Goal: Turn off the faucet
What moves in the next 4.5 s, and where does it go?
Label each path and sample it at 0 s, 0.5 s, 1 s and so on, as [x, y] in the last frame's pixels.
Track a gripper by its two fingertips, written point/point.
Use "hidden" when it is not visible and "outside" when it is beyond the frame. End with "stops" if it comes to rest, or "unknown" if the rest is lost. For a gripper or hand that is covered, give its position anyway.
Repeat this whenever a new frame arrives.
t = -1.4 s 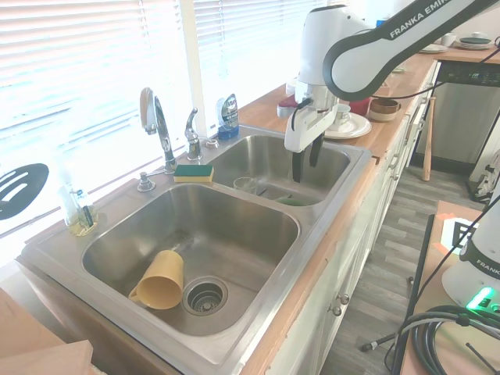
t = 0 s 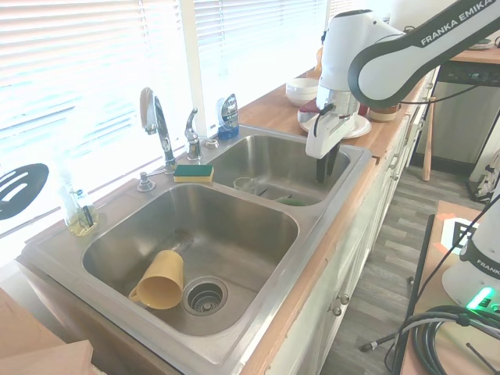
robot gripper: [320, 183]/[329, 175] [297, 165]/[303, 162] [260, 145]/[263, 144] [206, 123]/[209, 122] [186, 110]/[189, 109] [187, 112]/[190, 111] [194, 119]/[196, 118] [201, 127]/[203, 126] [217, 145]/[220, 144] [253, 170]/[255, 170]

